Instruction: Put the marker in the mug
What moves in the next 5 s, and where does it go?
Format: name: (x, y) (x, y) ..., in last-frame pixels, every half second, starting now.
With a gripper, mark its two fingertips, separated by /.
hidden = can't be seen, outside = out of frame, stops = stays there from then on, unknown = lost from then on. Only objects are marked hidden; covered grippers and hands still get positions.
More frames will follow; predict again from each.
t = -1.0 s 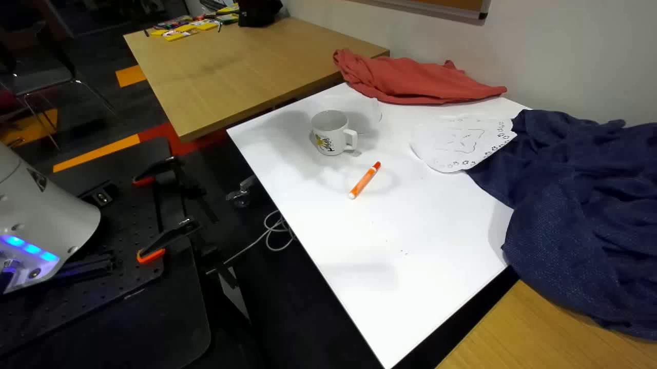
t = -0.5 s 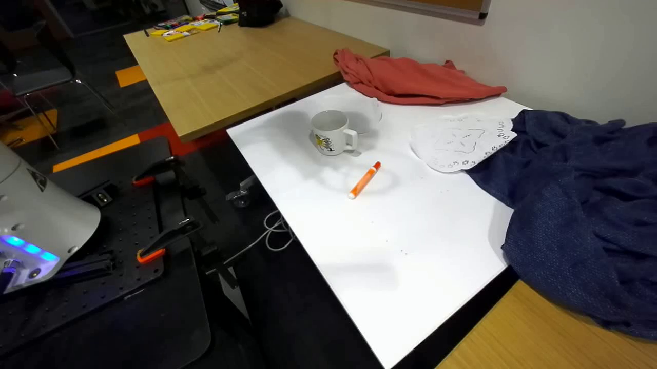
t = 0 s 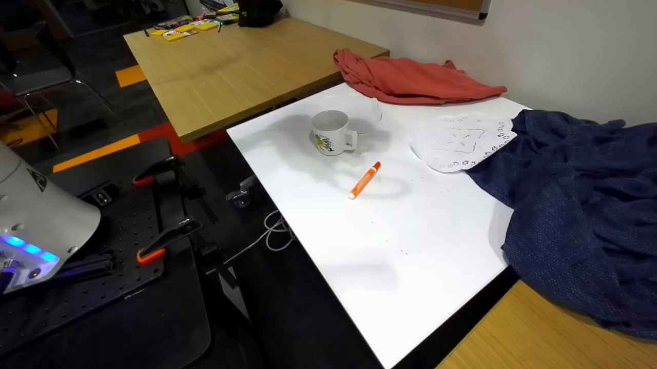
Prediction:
gripper: outside outside (358, 55)/(329, 41) (367, 124)/(341, 106) (371, 130)/(345, 112) (377, 142)/(349, 125) (382, 167)/(354, 150) (387, 174)/(359, 158) (389, 179)/(361, 163) (386, 183)/(368, 173) (381, 176)/(376, 173)

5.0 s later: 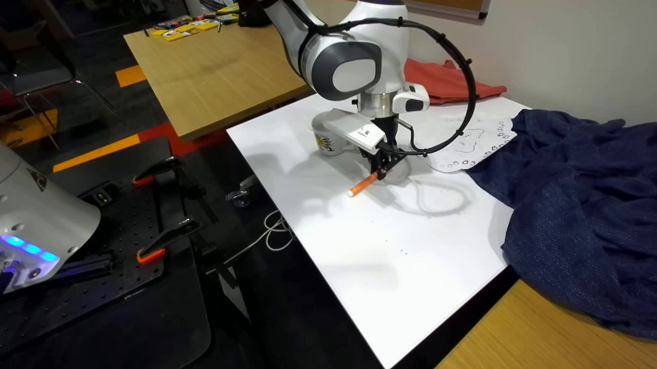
orange marker: (365, 182) (372, 153) (358, 117) (346, 98) (342, 92) (338, 86) (335, 83) (335, 91) (334, 105) (332, 114) (330, 118)
gripper: (381, 176)/(376, 173) (390, 153)/(384, 150) (370, 105)/(363, 103) (355, 94)/(348, 91) (354, 88)/(347, 85) (348, 74)/(341, 72) (340, 67)/(332, 66) (337, 72)/(330, 72) (337, 88)/(330, 88) (337, 101)/(330, 101) (346, 100)/(321, 99)

